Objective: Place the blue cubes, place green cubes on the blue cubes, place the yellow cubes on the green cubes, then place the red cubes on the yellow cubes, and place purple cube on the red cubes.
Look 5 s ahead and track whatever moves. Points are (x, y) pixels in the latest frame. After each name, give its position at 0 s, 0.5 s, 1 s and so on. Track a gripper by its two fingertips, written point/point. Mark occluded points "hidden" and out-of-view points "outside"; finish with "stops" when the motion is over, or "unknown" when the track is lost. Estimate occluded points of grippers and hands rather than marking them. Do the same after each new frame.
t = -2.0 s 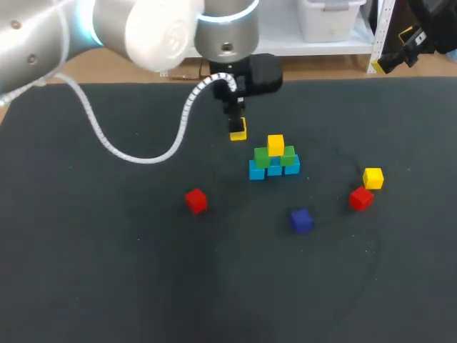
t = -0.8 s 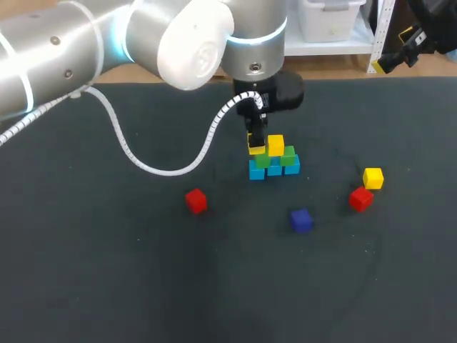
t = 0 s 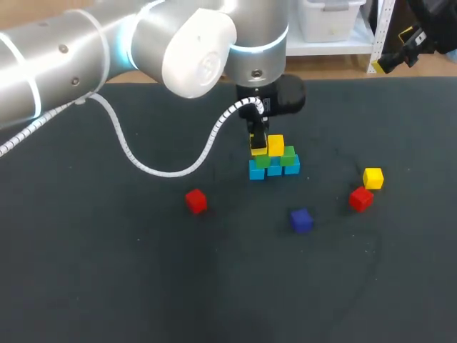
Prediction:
robot's left gripper: (257, 137)/(258, 148) (257, 138)/(258, 149) (258, 138)/(260, 150) (258, 139)/(260, 150) (258, 140)/(260, 151) (258, 135)/(260, 156) (259, 138)/(261, 151) (260, 139)/(261, 151) (257, 130)/(262, 158) (238, 103)/(251, 136) (185, 61)/(210, 92)

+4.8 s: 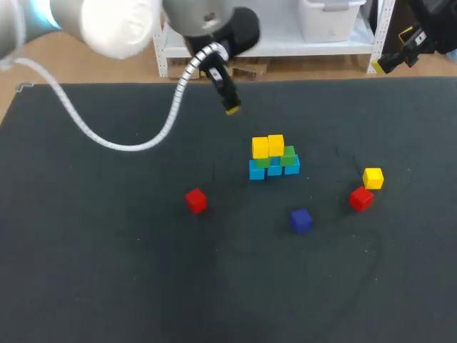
yellow cube: (373, 179) (373, 179) (373, 179) (373, 179) (373, 179) (373, 179) (373, 179) (373, 179) (373, 179) (373, 179) (368, 167)
robot's left gripper: (211, 76)/(230, 109) (141, 47)/(175, 74) (82, 60)/(128, 79) (67, 73)/(117, 85) stops
robot's right gripper: (377, 67)/(404, 40) (377, 67)/(404, 40) (377, 67)/(404, 40) (377, 67)/(404, 40) (377, 67)/(404, 40) (378, 66)/(404, 39) (366, 99)/(382, 65) (390, 156)/(384, 120) (385, 183)/(370, 153) (384, 191)/(371, 162) (377, 183)/(372, 171)

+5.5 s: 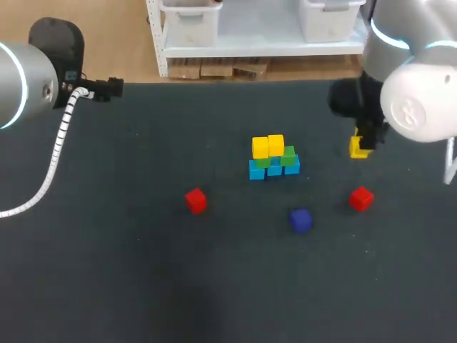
yellow cube: (359, 147) (337, 133) (317, 130) (303, 136) (295, 142) (294, 142) (292, 141) (292, 144) stops
robot's right gripper: (362, 151)/(360, 140) (337, 133)/(337, 122) (318, 134)/(318, 122) (301, 142)/(301, 130) (298, 147)/(297, 136) (296, 145)/(294, 134) (295, 146)/(294, 135) (295, 148)/(293, 137) (295, 149)/(293, 138) (294, 149)/(292, 138) (295, 156)/(291, 133)

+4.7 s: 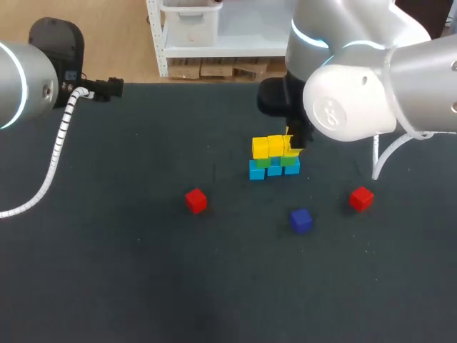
red cube: (361, 199) (361, 199) (361, 199) (361, 199) (361, 199) (361, 199) (361, 199) (361, 192) (360, 185) (360, 178) (342, 132)
robot's right gripper: (294, 150)/(292, 138) (296, 157)/(292, 125) (313, 150)/(315, 118) (330, 158)/(346, 128) (346, 174)/(364, 145) (361, 191)/(380, 161) (362, 208)/(380, 179) (357, 211)/(375, 183) (362, 200)/(368, 190) (361, 183)/(365, 172) (346, 136)/(345, 123)

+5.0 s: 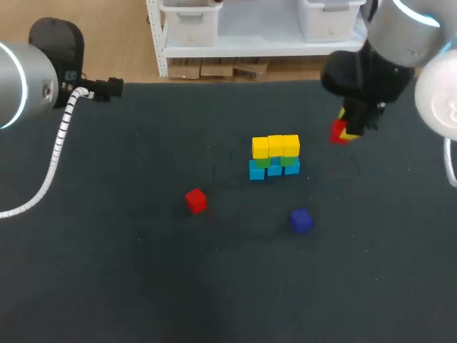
red cube: (342, 132) (303, 126) (291, 125) (287, 130) (286, 132) stops
robot's right gripper: (346, 136)/(345, 123) (309, 129)/(305, 116) (296, 128)/(292, 116) (292, 132)/(289, 121) (291, 135)/(288, 124) (292, 136)/(288, 125) (290, 137)/(287, 126) (290, 136)/(287, 125) (290, 136)/(287, 125) (293, 145)/(284, 116) (290, 137)/(286, 124)

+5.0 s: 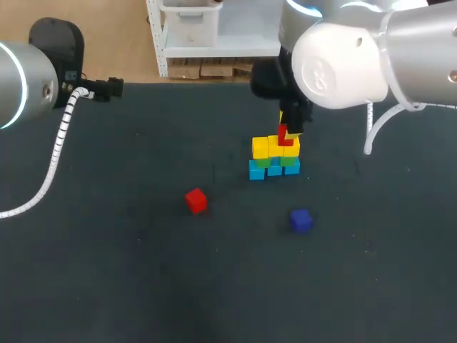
robot's left gripper: (68, 75)/(115, 86) (68, 75)/(115, 86) (68, 75)/(115, 86) (68, 75)/(115, 86) (68, 75)/(115, 86) (68, 75)/(115, 86) (68, 75)/(115, 86) (68, 75)/(115, 86) (68, 75)/(115, 86) (72, 71)/(119, 85) (111, 100)/(149, 131)
robot's right gripper: (290, 137)/(286, 124) (289, 136)/(285, 125) (292, 142)/(284, 117) (305, 117)/(303, 82) (337, 87)/(349, 53) (362, 76)/(385, 45) (380, 73)/(408, 44) stops

